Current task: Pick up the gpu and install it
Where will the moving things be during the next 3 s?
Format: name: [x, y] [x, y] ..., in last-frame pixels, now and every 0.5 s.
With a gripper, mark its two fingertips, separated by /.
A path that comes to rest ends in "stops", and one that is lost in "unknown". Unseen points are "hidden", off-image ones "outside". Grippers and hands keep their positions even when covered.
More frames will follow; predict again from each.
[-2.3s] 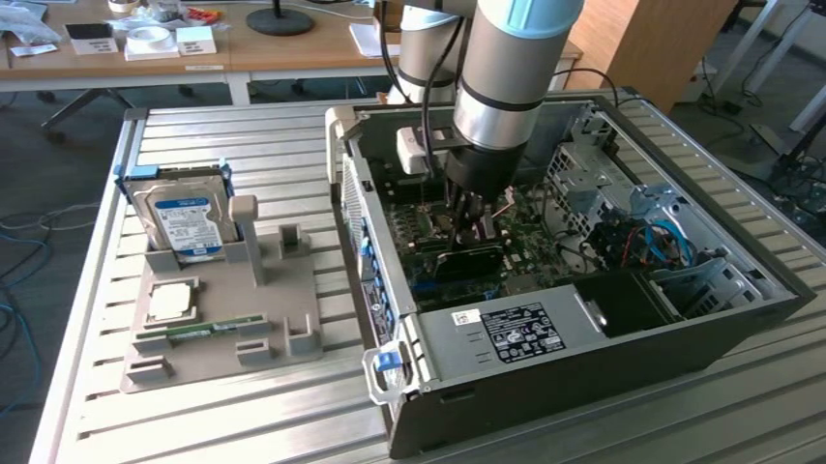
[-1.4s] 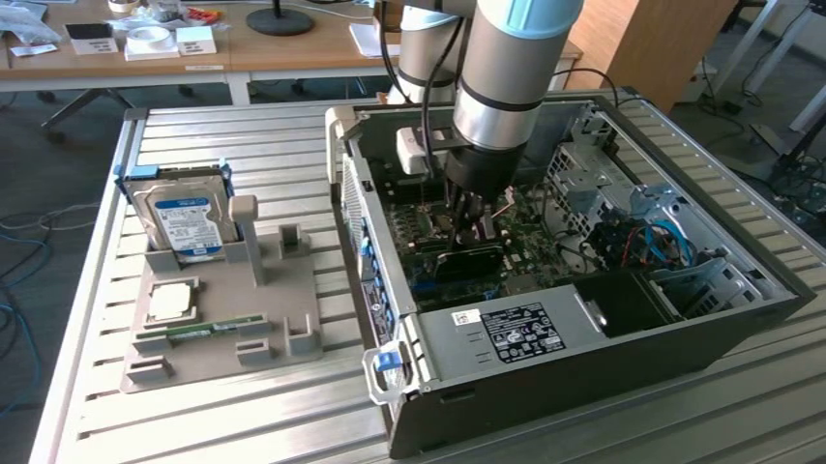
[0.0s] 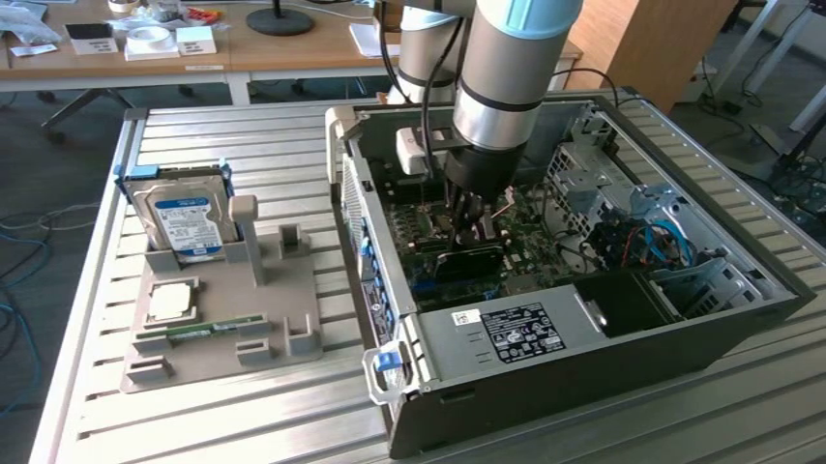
gripper: [455, 248]/[455, 248] [455, 248]/[455, 248] [455, 248]/[455, 248] [456, 246]/[456, 246] [458, 240]/[458, 241] [460, 233]/[460, 233] [463, 224]/[463, 224]

